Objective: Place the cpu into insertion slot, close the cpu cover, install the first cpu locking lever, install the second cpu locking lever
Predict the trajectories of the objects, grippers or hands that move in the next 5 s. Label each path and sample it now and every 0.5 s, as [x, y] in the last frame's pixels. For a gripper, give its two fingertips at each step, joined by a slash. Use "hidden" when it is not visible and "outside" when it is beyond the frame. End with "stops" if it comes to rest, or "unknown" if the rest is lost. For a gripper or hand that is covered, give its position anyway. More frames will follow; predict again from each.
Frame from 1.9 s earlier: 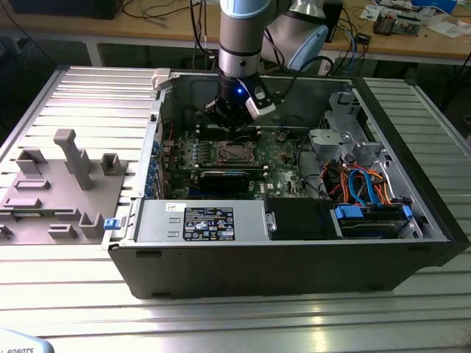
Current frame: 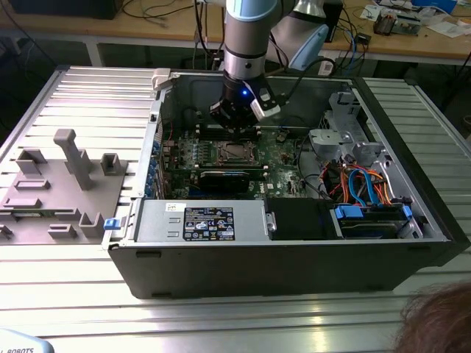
gripper: [236, 140]/[235, 140] [236, 140]/[236, 140] [237, 140]/[237, 140] [238, 140]/[238, 140] [239, 141]/[239, 141] [241, 141]/[241, 141] [242, 141]/[241, 141] [242, 139]/[242, 139] [242, 141]/[242, 141] [243, 145]/[242, 145] [243, 150]/[243, 150]

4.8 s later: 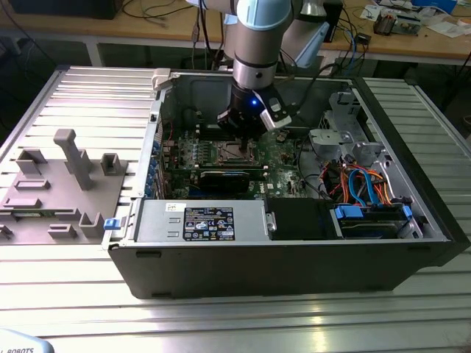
gripper: [243, 149]/[243, 149] [243, 151]/[243, 151] [243, 149]/[243, 149] [244, 142]/[244, 142] [245, 138]/[245, 138] stops

